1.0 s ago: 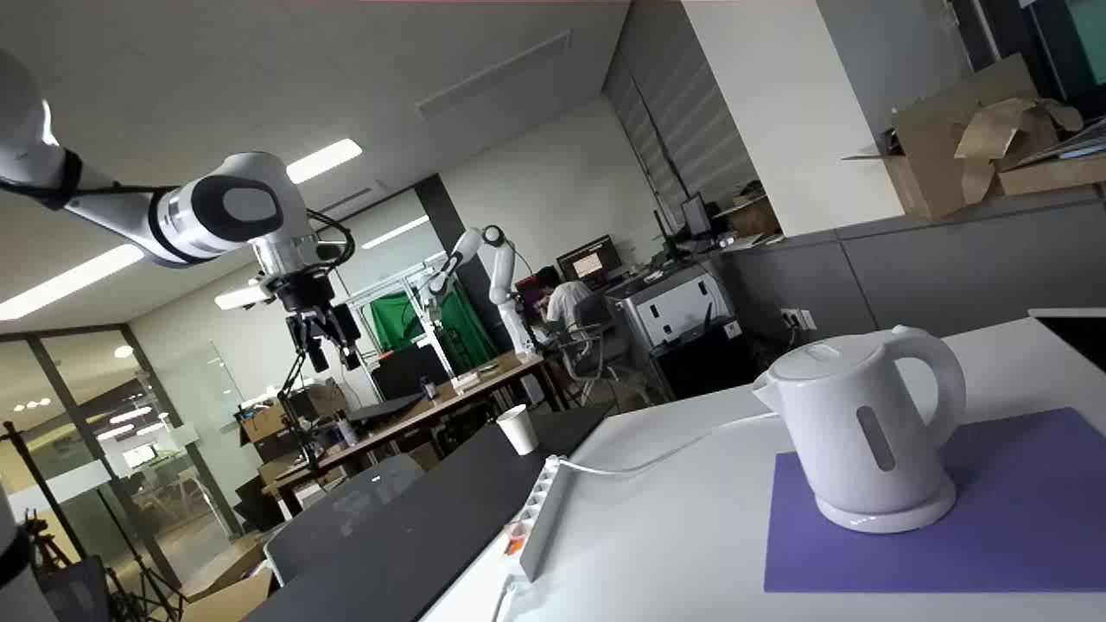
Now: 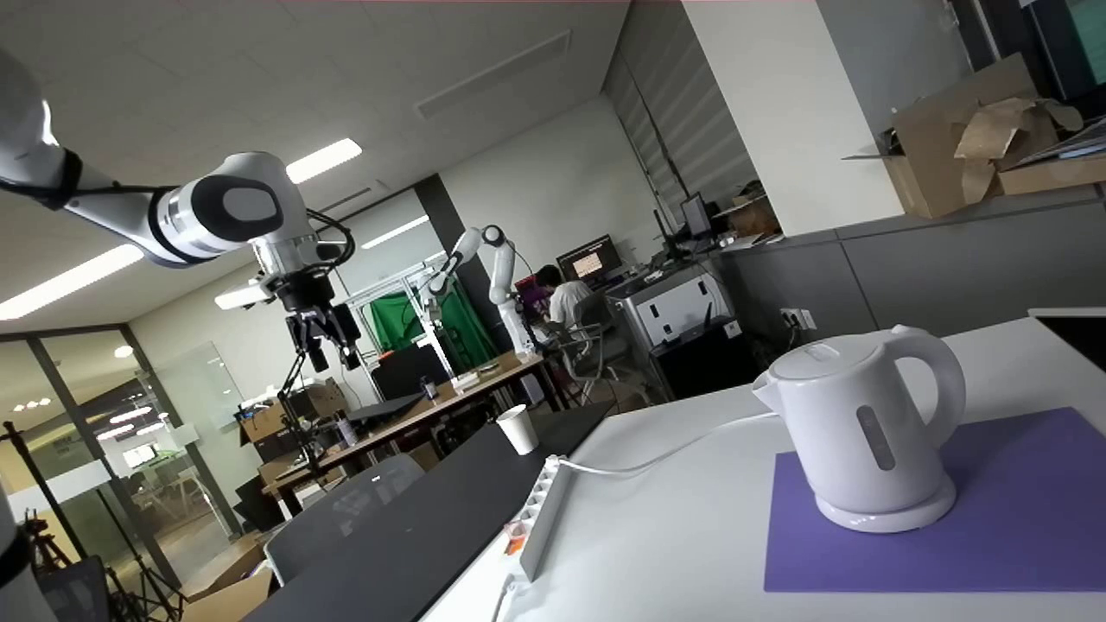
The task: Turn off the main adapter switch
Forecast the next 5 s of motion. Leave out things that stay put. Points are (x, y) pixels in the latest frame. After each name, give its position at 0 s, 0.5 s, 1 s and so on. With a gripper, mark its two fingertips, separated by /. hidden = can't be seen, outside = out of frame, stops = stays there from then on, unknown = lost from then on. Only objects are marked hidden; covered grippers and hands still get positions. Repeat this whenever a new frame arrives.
gripper: (354, 366)/(325, 369) (385, 388)/(355, 390) (431, 431)/(410, 436) (443, 455)/(441, 456) (446, 468)/(445, 468) (446, 468)/(445, 468) (456, 479)/(456, 479) (475, 503)/(474, 503) (490, 525)/(489, 525) (495, 536)/(495, 536) (495, 536)/(495, 536)

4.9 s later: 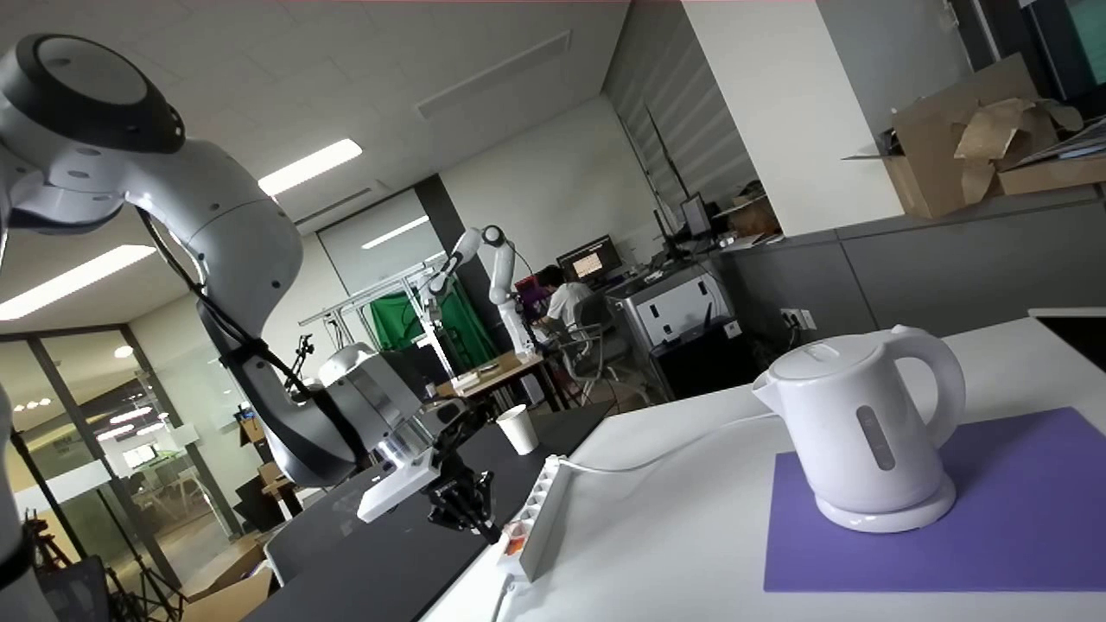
gripper: (495, 536)/(495, 536) (502, 532)/(501, 532) (511, 534)/(510, 534) (516, 540)/(515, 540) (519, 540)/(518, 540) (520, 541)/(520, 541) (523, 541)/(522, 541) (520, 541)/(520, 541) (499, 516)/(499, 516) (500, 497)/(484, 506) (510, 481)/(474, 504)

